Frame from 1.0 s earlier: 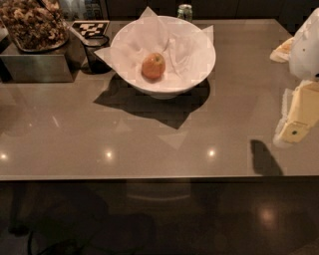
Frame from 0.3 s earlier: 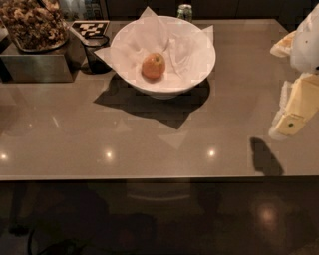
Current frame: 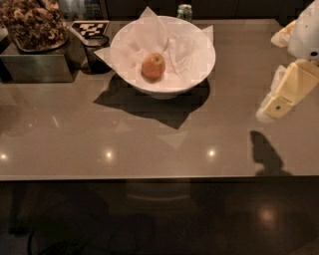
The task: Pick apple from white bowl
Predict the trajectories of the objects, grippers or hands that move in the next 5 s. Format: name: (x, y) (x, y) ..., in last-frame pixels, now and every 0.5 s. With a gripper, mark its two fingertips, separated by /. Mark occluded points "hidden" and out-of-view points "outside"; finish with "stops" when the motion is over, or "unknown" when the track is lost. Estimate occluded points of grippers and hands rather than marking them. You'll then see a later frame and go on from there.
robot gripper: (261, 118)/(273, 41) (247, 105)/(269, 32) (242, 99)/(270, 30) (223, 91)/(258, 33) (203, 81)/(242, 32) (186, 82)/(221, 36) (177, 79)/(211, 36) (173, 73)/(206, 35) (175, 68)/(204, 33) (172, 68)/(197, 37) (162, 71)/(186, 40)

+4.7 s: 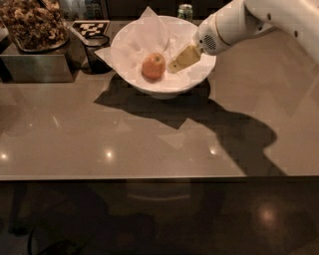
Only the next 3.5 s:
robot gripper: (169, 69)/(194, 38) (158, 73)/(183, 41) (150, 74)/(174, 44) (142, 74)/(167, 46) (140, 74)/(164, 48) (141, 74)/(160, 53) (142, 74)/(158, 57) (143, 74)/(158, 57)

